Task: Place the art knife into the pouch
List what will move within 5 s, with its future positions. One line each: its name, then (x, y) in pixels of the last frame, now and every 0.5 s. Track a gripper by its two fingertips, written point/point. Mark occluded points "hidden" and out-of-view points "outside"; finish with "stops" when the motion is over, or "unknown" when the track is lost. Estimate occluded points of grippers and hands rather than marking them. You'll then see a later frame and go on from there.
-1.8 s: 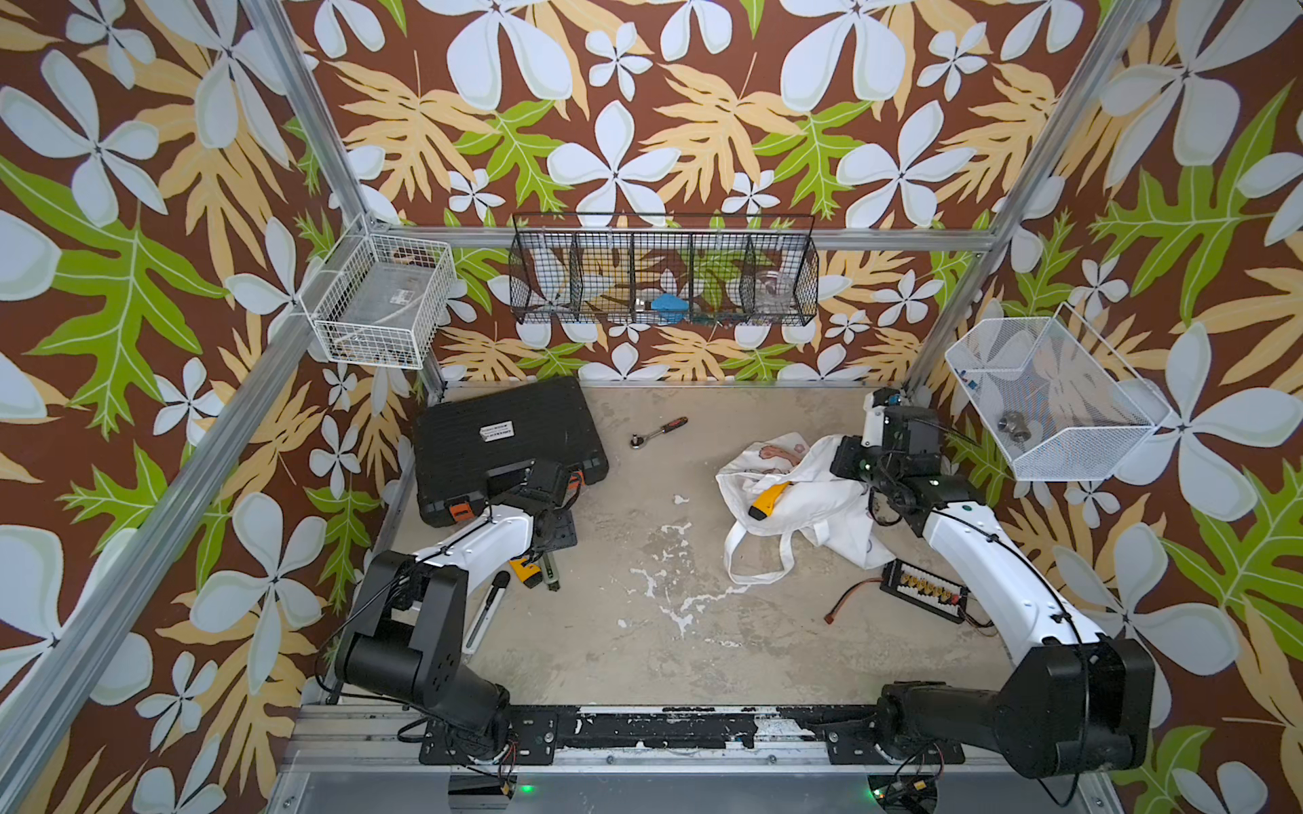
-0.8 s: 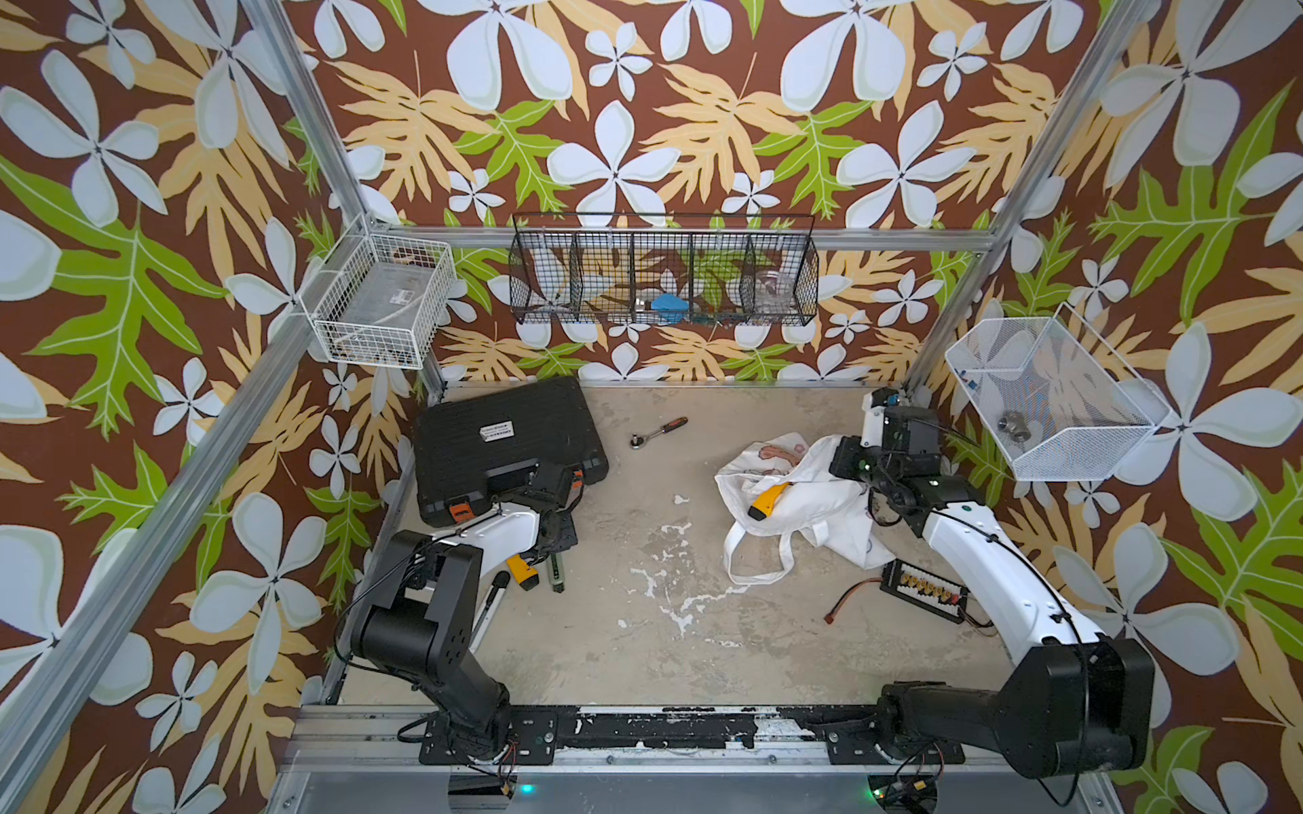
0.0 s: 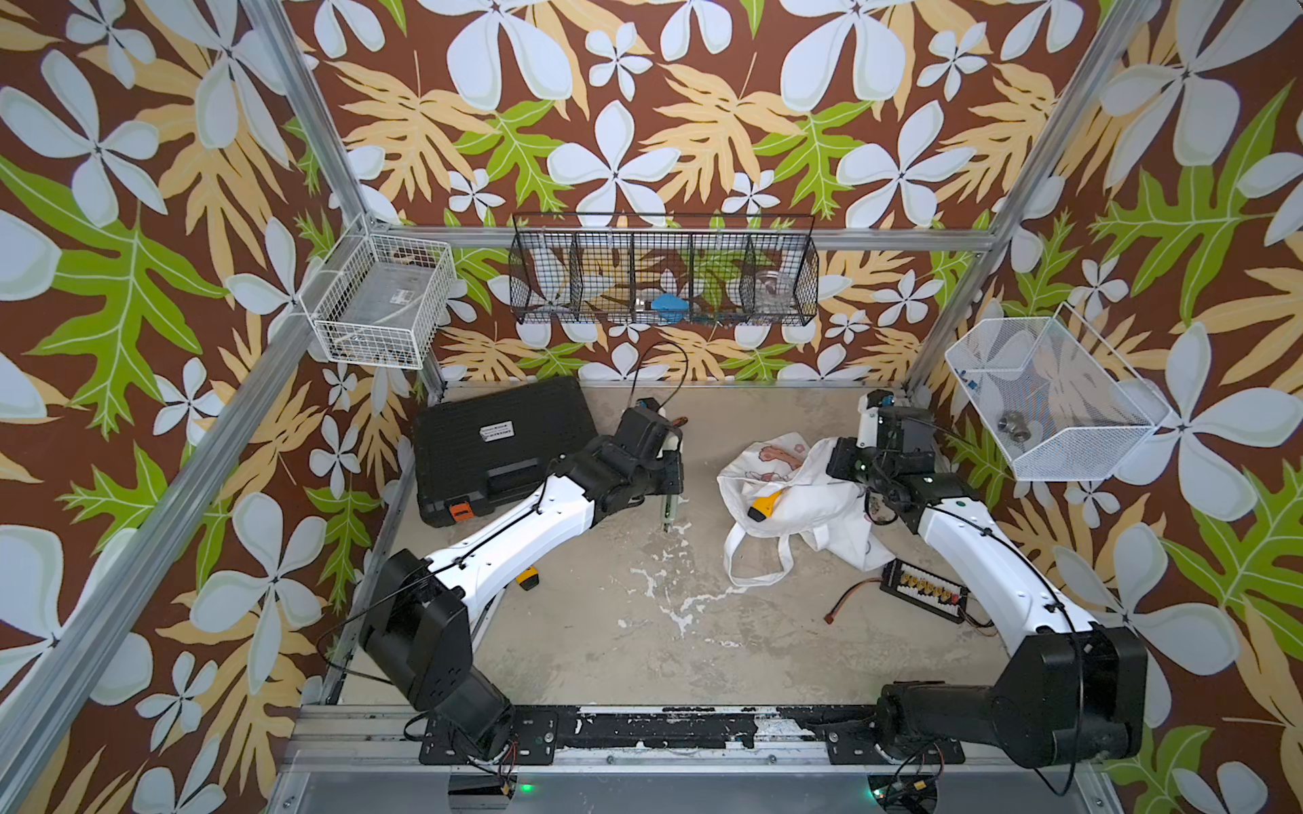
gray-green art knife: (668, 507) (725, 505) (757, 541) (776, 536) (763, 515) (755, 508) stops
robot's left gripper: (666, 470)/(681, 470) (728, 471)/(742, 472) (764, 507)/(778, 510) (788, 499)/(802, 502) (766, 454)/(793, 458) (700, 466)/(737, 473) (559, 496)/(610, 487) (517, 539)/(564, 513) (497, 561)/(535, 533) (499, 560)/(530, 536) (502, 564)/(525, 546)

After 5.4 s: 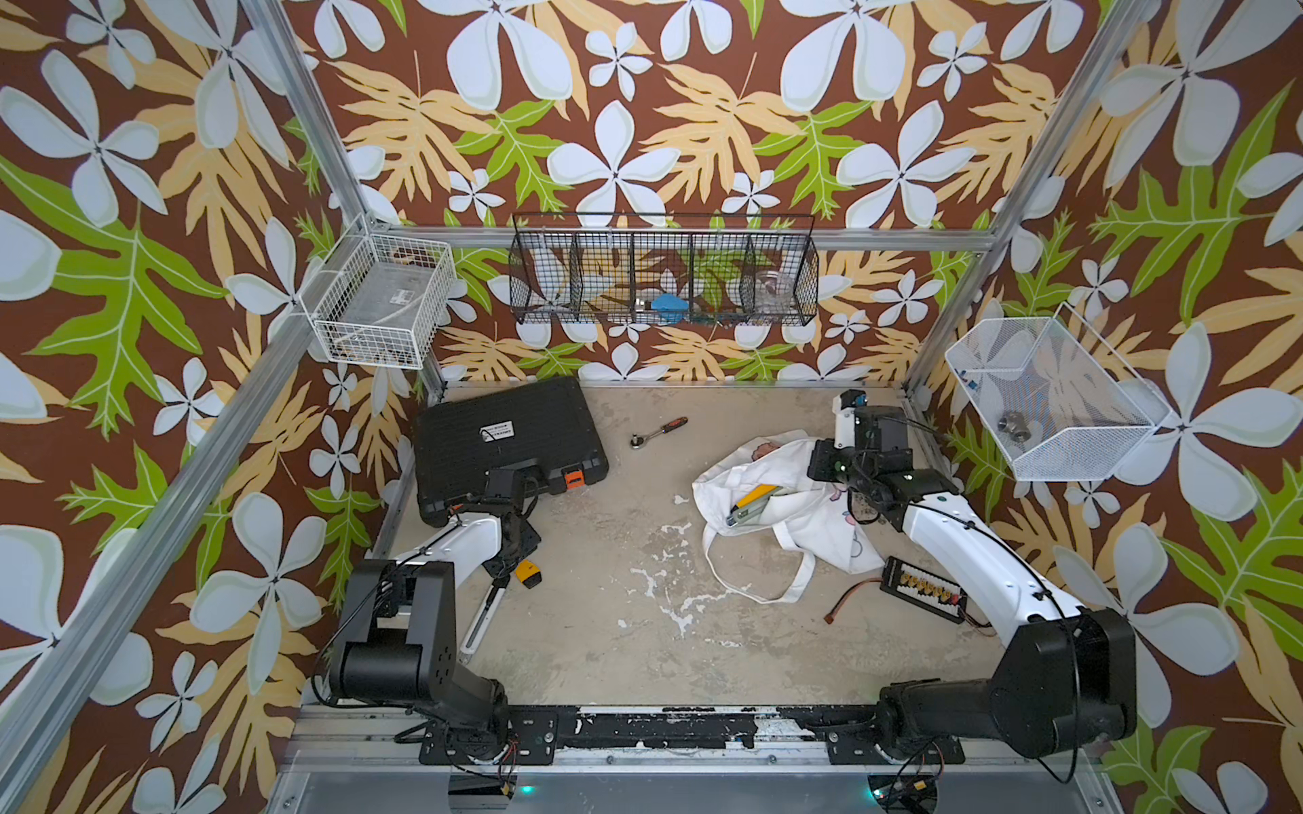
yellow and black utility knife: (513, 558) (517, 554) (582, 530) (652, 513) (725, 520) (743, 542) (771, 523) (754, 502) (735, 519) stops
robot's left gripper: (506, 561)/(521, 550) (511, 558)/(522, 549) (535, 526)/(547, 518) (659, 505)/(672, 503) (724, 515)/(738, 516) (738, 540)/(752, 542) (763, 516)/(777, 518) (750, 483)/(775, 488) (686, 489)/(728, 498) (527, 526)/(568, 511) (495, 571)/(535, 548)

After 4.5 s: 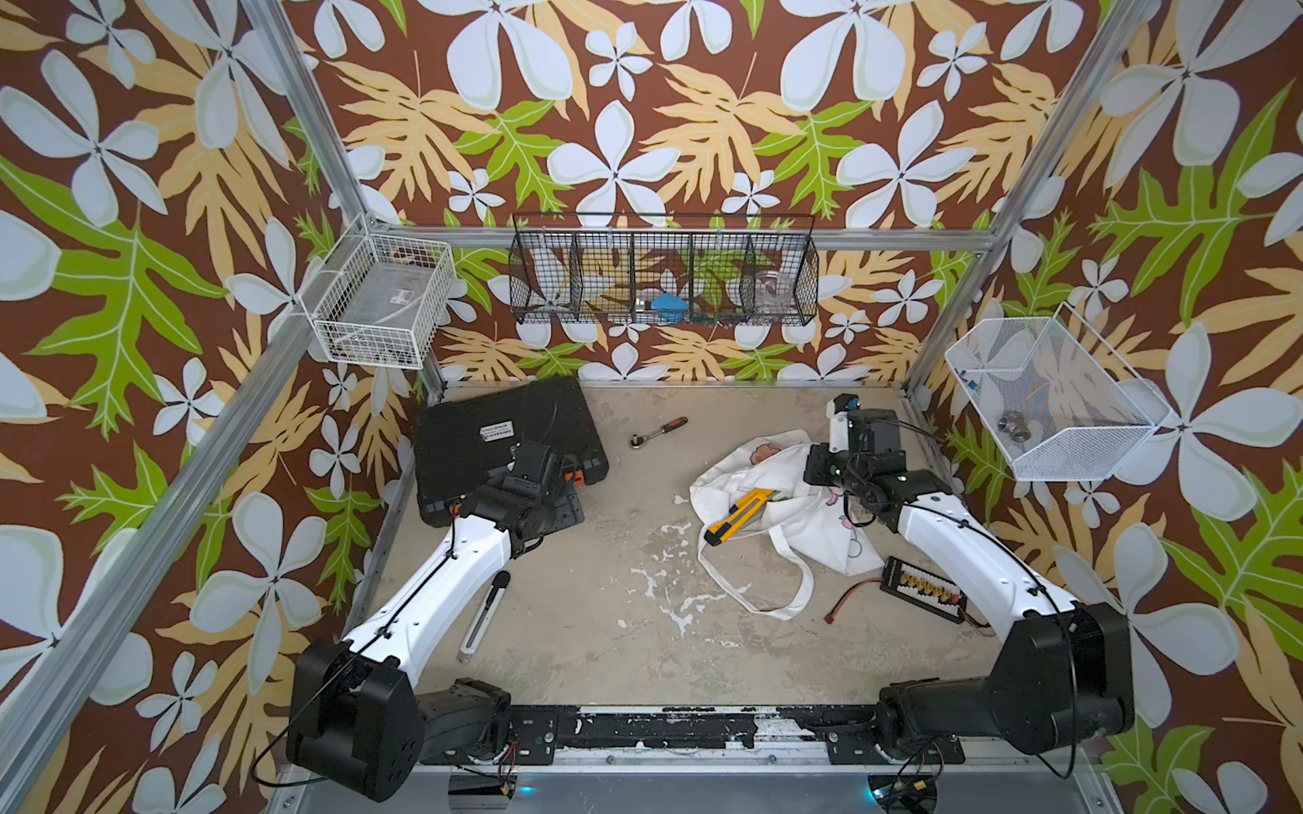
silver knife with black end: (485, 615) (485, 615) (485, 615) (485, 615) (485, 615) (485, 615) (477, 609) (473, 597) (472, 586) (481, 564) (527, 530)
robot's left gripper: (532, 522)/(573, 507) (496, 570)/(536, 547) (494, 582)/(532, 555) (479, 585)/(505, 533) (486, 631)/(489, 575) (490, 635)/(488, 586) (484, 621)/(482, 591) (482, 608)/(483, 588) (482, 601)/(485, 586) (489, 580)/(495, 566) (526, 544)/(534, 532)

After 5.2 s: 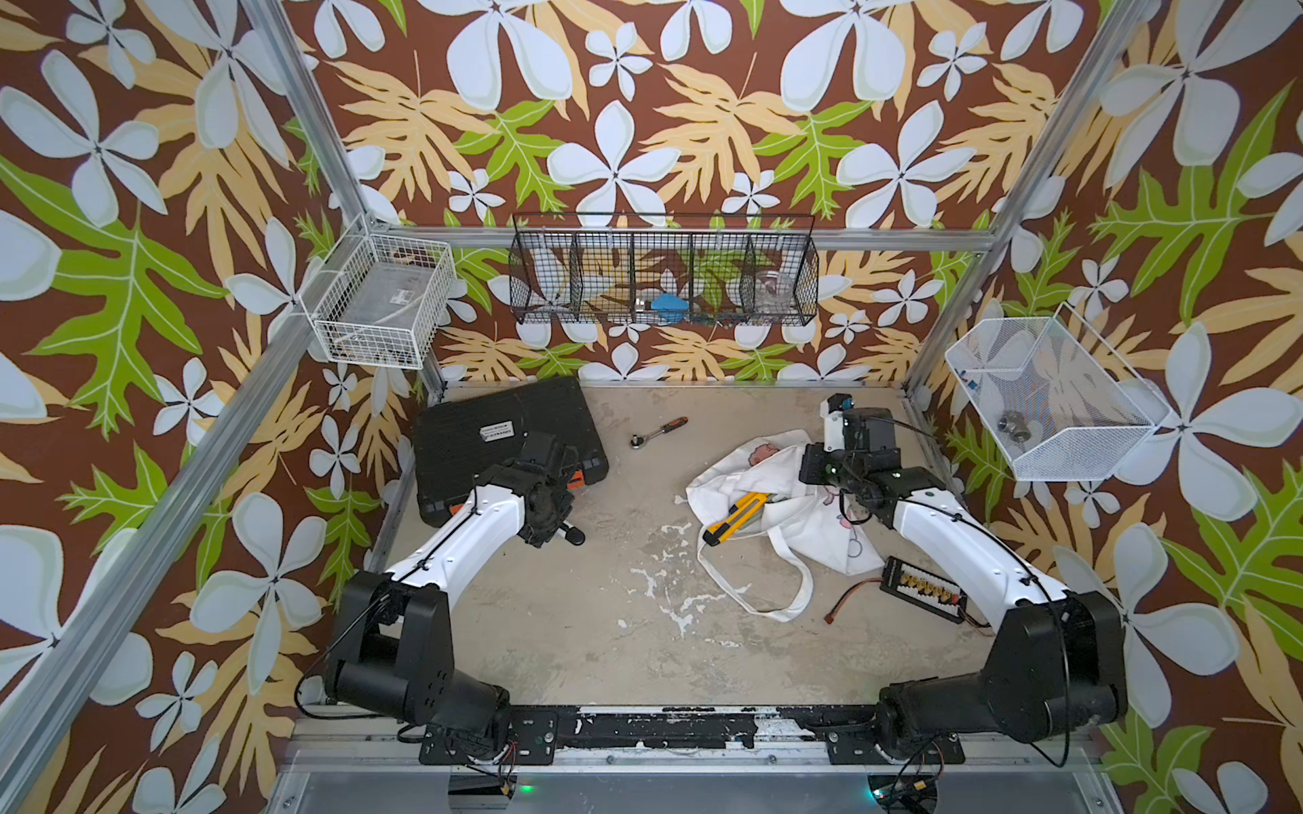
silver knife with black end: (546, 517) (621, 499) (682, 497) (713, 525) (737, 539) (743, 532) (746, 523) (739, 503) stops
robot's left gripper: (550, 528)/(559, 516) (617, 506)/(628, 495) (676, 503)/(689, 495) (709, 531)/(724, 527) (730, 543)/(745, 540) (739, 534)/(755, 532) (741, 528)/(756, 526) (731, 507)/(745, 505) (735, 498)/(749, 495) (733, 491)/(762, 486) (644, 501)/(684, 497)

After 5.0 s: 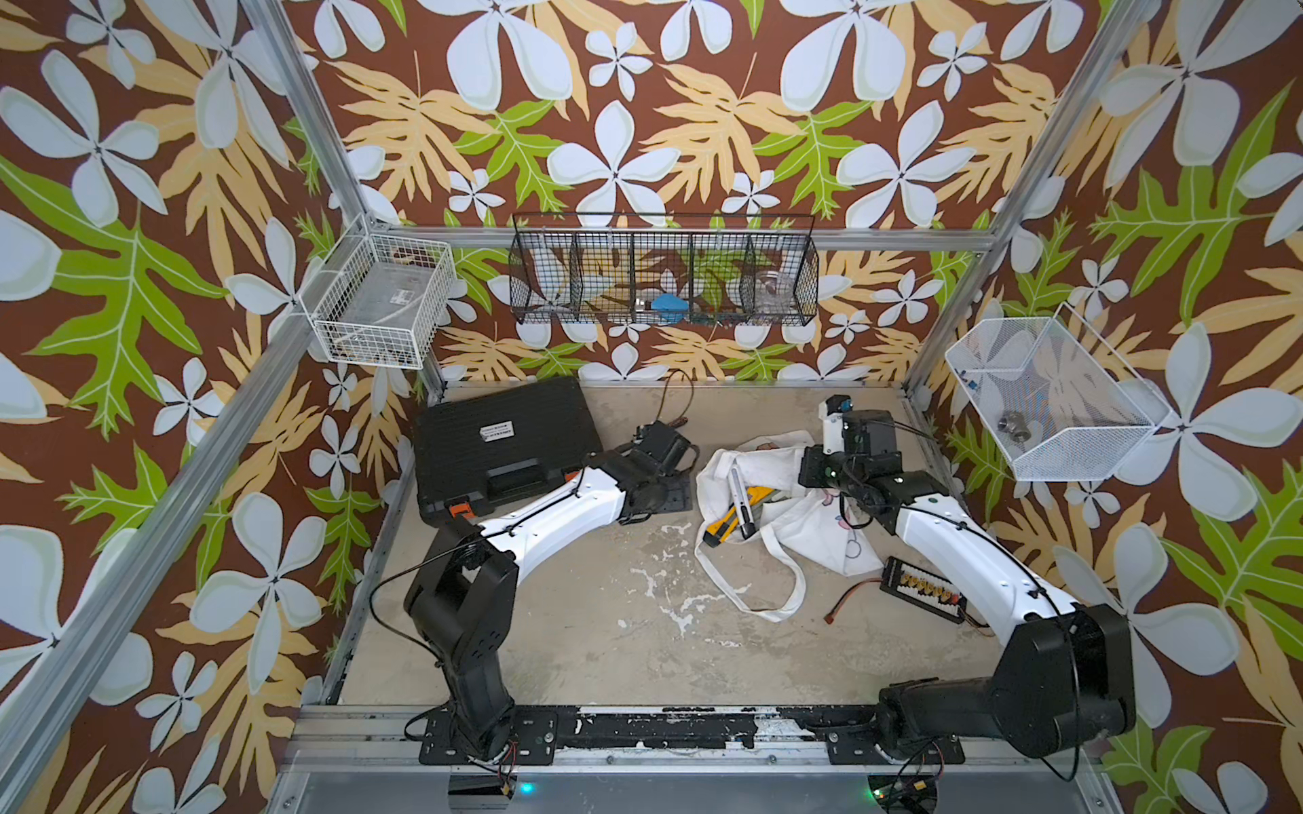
white fabric pouch: (782, 511) (782, 511) (782, 511) (784, 511) (776, 488) (757, 448) (753, 470) (749, 505) (745, 517) stops
yellow and black utility knife: (733, 519) (733, 519) (733, 519) (733, 519) (733, 507) (776, 480) hidden (751, 517) stops
yellow utility knife: (751, 499) (751, 499) (751, 499) (753, 497) (743, 486) hidden hidden (761, 515) (768, 525) stops
silver knife with black end: (741, 501) (741, 501) (741, 501) (739, 499) (739, 495) hidden hidden (751, 517) stops
robot's left gripper: (644, 501)/(684, 497) (665, 488)/(701, 489) (685, 494)/(719, 498) (705, 489)/(706, 489) (718, 469)/(719, 469) (733, 415)/(734, 415) (700, 459)/(701, 459) (697, 484)/(698, 484) (711, 473)/(712, 473) stops
robot's right gripper: (804, 456)/(805, 456) (800, 455)/(801, 455) (797, 456)/(798, 456) (798, 455)/(798, 455) (814, 432)/(815, 432) (830, 394)/(832, 394) (819, 415)/(820, 415) (805, 431)/(837, 430) (765, 480)/(788, 473) (738, 493)/(758, 489) (735, 485)/(743, 478)

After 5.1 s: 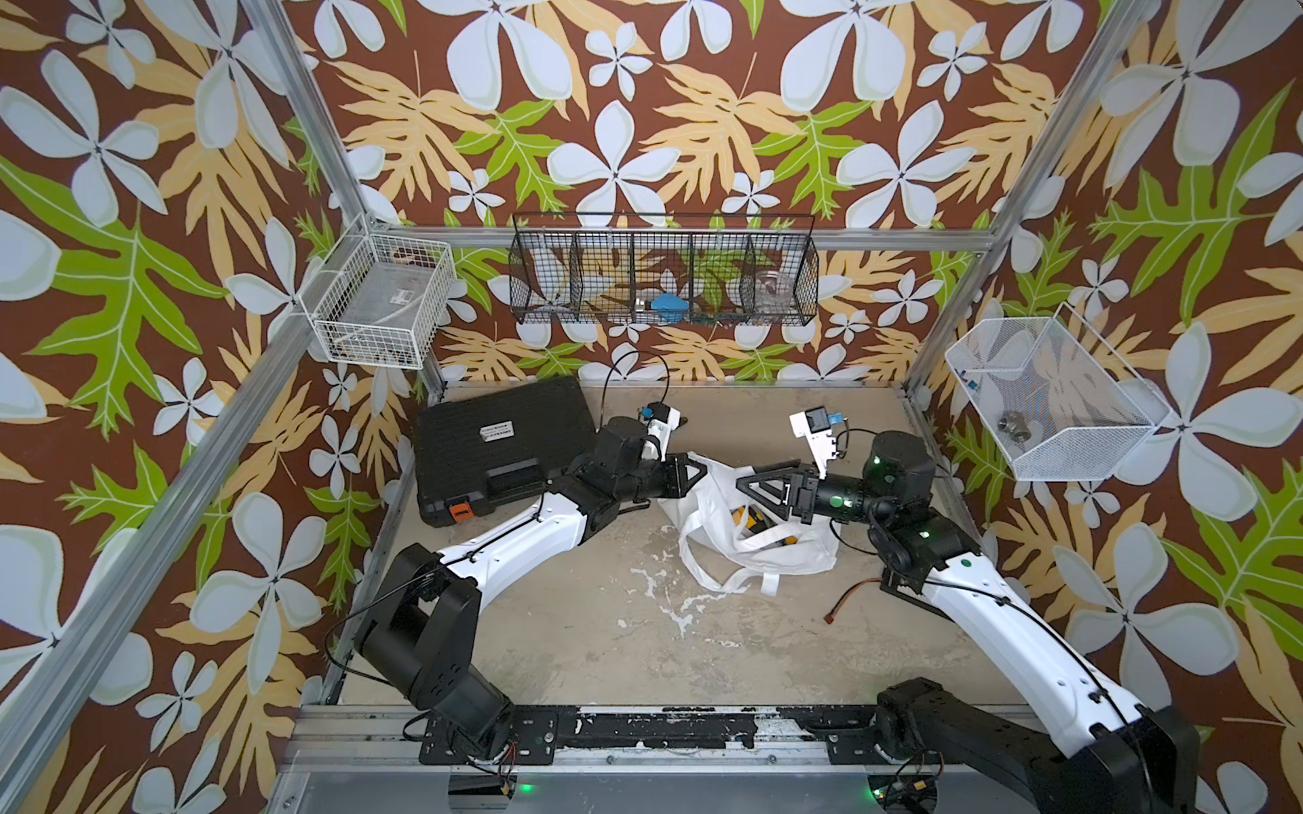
white fabric pouch: (747, 521) (751, 527) (749, 527) (749, 527) (748, 527) (745, 526) (744, 519) (738, 517) (732, 519) (725, 509) (723, 511)
robot's right gripper: (739, 482)/(745, 475) (731, 406)/(741, 402) (755, 482)/(769, 474) (722, 509)/(731, 500) (706, 500)/(705, 492) (731, 413)/(728, 404) (754, 352)/(763, 358) (750, 400)/(773, 405) (749, 441)/(775, 443) (779, 441)/(813, 442) (795, 440)/(832, 441)

